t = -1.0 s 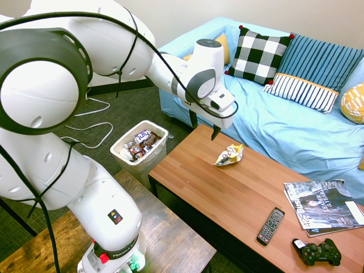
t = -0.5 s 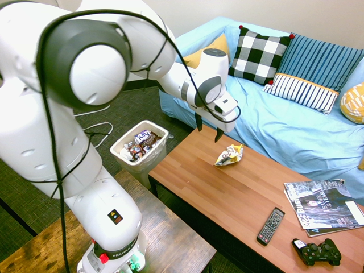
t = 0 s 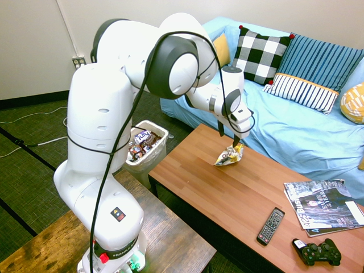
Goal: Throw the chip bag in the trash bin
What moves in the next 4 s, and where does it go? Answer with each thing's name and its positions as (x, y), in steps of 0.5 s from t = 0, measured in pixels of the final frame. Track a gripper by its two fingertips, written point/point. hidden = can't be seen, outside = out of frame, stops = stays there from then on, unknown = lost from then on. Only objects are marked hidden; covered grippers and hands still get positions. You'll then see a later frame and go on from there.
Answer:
crumpled yellow and white chip bag: (230, 155) (230, 155) (227, 156) (228, 157) (229, 159) (224, 143) (186, 118) (153, 121) (143, 128)
gripper: (233, 145)/(222, 135) (239, 152)/(229, 142) (237, 159)/(228, 149) (238, 159)/(229, 149) (236, 159)/(231, 152) (231, 143)/(230, 141) (190, 114)/(190, 114) (153, 116)/(153, 116) (142, 122)/(142, 122)

